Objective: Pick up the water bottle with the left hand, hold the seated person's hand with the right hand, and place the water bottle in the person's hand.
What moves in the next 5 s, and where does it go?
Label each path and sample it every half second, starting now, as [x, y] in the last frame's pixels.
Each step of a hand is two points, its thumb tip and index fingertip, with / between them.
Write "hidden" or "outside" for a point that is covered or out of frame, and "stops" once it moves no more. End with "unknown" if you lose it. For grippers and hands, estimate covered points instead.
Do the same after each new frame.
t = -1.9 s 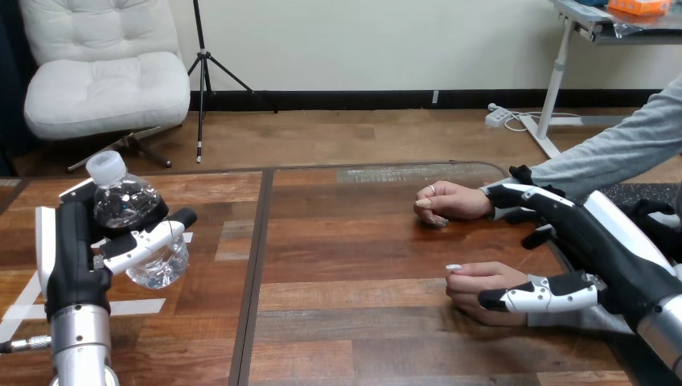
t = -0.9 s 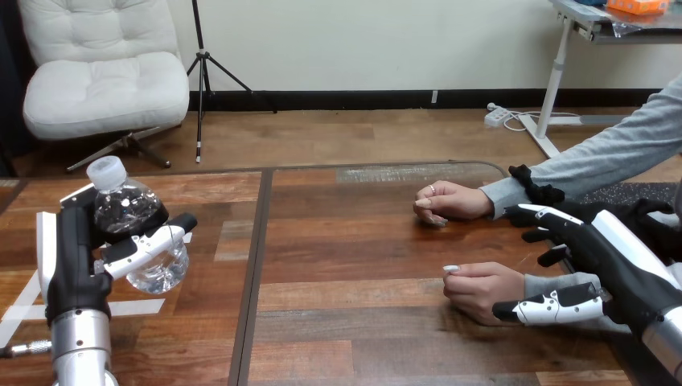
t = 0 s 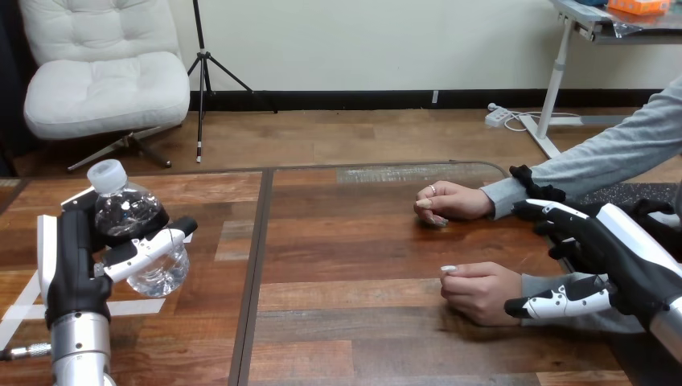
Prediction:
right robot hand: [507, 308]/[515, 209] [506, 312]/[509, 212] [506, 315]/[503, 215] [505, 319]/[498, 220] [506, 328]/[494, 234] [508, 336]/[490, 247] [508, 342]/[487, 256] [507, 344]/[488, 260] [509, 345]/[492, 262] [513, 345]/[497, 264] [519, 338]/[504, 264]

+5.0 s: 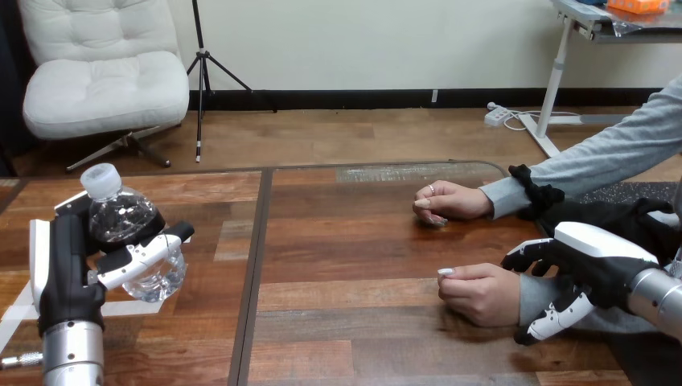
right robot hand: [519, 338]/[504, 264] [524, 329]/[508, 258] [532, 331]/[515, 264] [540, 332]/[521, 270] [535, 340]/[520, 273] [529, 340]/[517, 273] [527, 346]/[515, 272] [532, 350]/[516, 272] [533, 349]/[515, 272] [532, 345]/[513, 273] [530, 339]/[513, 272]

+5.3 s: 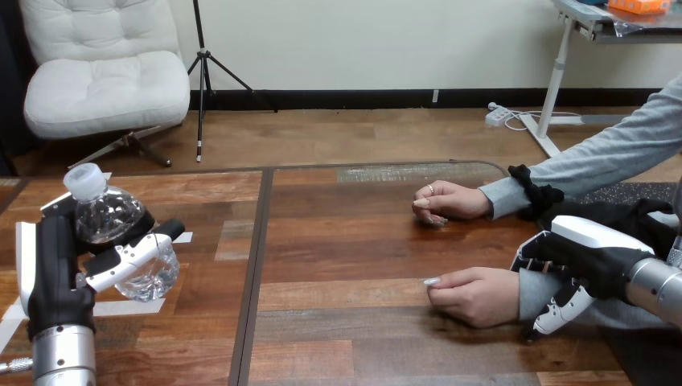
right robot hand: [529, 335]/[513, 272] [526, 328]/[512, 270] [523, 322]/[513, 267] [522, 316]/[516, 260] [520, 310]/[516, 254] [518, 305]/[515, 248] [516, 300]/[514, 244] [514, 295]/[514, 240] [513, 291]/[516, 235] [513, 291]/[520, 229] [515, 285]/[525, 223]
person's left hand: [426, 282]/[429, 294] [423, 282]/[427, 294] [423, 279]/[426, 290] [423, 270]/[426, 281] [422, 261]/[425, 272] [421, 253]/[423, 264] [418, 247]/[421, 258] [416, 245]/[420, 256] [417, 238]/[420, 250] [424, 231]/[427, 243] [429, 215]/[431, 227]

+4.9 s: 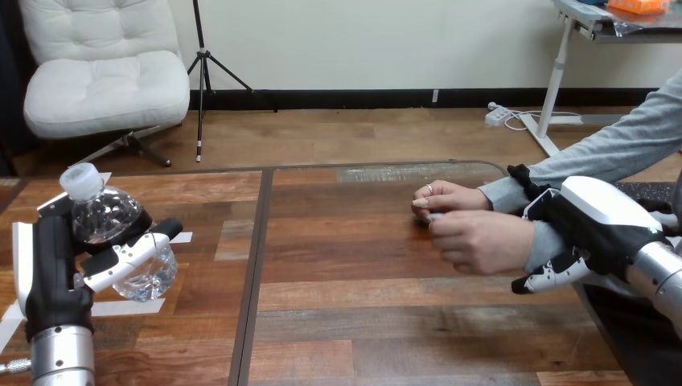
clear plastic water bottle: [118, 236] [118, 236] [117, 236] [117, 237] [118, 237] [118, 237] [123, 238] [133, 239] [139, 238] [142, 238] [145, 239]
left robot hand: [177, 225]/[147, 218] [176, 226]/[146, 218] [176, 226]/[146, 218] [176, 226]/[146, 219] [176, 227]/[146, 219] [177, 227]/[147, 220] [181, 228]/[151, 220] [192, 231]/[162, 223] [198, 232]/[169, 223] [201, 232]/[172, 223] [205, 233]/[175, 225]
right robot hand: [515, 286]/[524, 224] [515, 284]/[526, 221] [514, 283]/[526, 220] [512, 282]/[524, 219] [511, 281]/[523, 218] [510, 279]/[522, 216] [509, 278]/[522, 215] [509, 282]/[522, 218] [506, 285]/[519, 222] [501, 283]/[514, 220] [494, 281]/[507, 217]
person's left hand: [429, 216]/[430, 228] [429, 210]/[431, 222] [428, 206]/[431, 218] [428, 204]/[430, 217] [428, 209]/[428, 219] [429, 213]/[425, 222] [428, 214]/[423, 222] [427, 221]/[421, 229] [424, 226]/[415, 236] [420, 216]/[405, 243] [414, 208]/[398, 247]

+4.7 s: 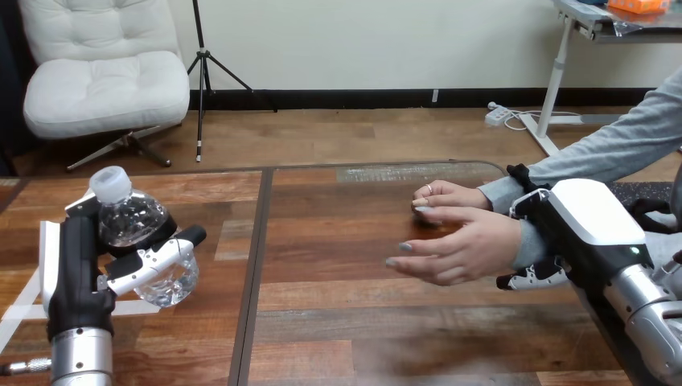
clear plastic water bottle: [143, 238] [148, 239] [155, 240] [158, 240] [169, 241] [182, 237] [201, 228] [231, 217] [267, 204] [301, 194] [328, 200]
left robot hand: [201, 232]/[173, 224] [207, 234]/[178, 225] [212, 235]/[185, 226] [215, 235]/[188, 226] [227, 236]/[198, 228] [238, 232]/[211, 223] [256, 226]/[229, 216] [285, 218]/[259, 207] [320, 208]/[294, 195] [354, 202]/[329, 188] [380, 211]/[355, 194]
right robot hand: [500, 283]/[511, 218] [491, 281]/[504, 217] [487, 282]/[497, 221] [482, 284]/[492, 222] [478, 285]/[489, 224] [473, 287]/[483, 225] [464, 287]/[474, 226] [457, 287]/[466, 226] [453, 288]/[462, 225] [449, 288]/[459, 224] [447, 288]/[457, 224]
person's left hand: [418, 209]/[401, 246] [411, 209]/[397, 247] [406, 212]/[393, 247] [402, 215]/[387, 246] [396, 222]/[384, 241] [390, 227]/[377, 244] [381, 229]/[368, 247] [375, 225]/[361, 250] [371, 218]/[358, 254] [369, 213]/[355, 257] [373, 216]/[358, 255]

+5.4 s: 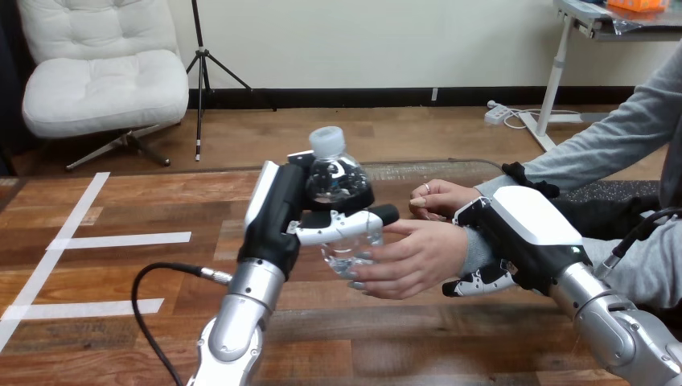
clear plastic water bottle: [342, 205] [354, 208] [365, 212] [369, 211] [373, 209] stops
left robot hand: [394, 213]/[370, 196] [405, 217]/[382, 199] [417, 221]/[393, 203] [421, 220]/[397, 202] [424, 220]/[401, 202] [426, 219]/[403, 201] stops
person's left hand: [375, 225]/[357, 255] [379, 225]/[355, 253] [384, 225]/[353, 252] [386, 225]/[353, 250] stops

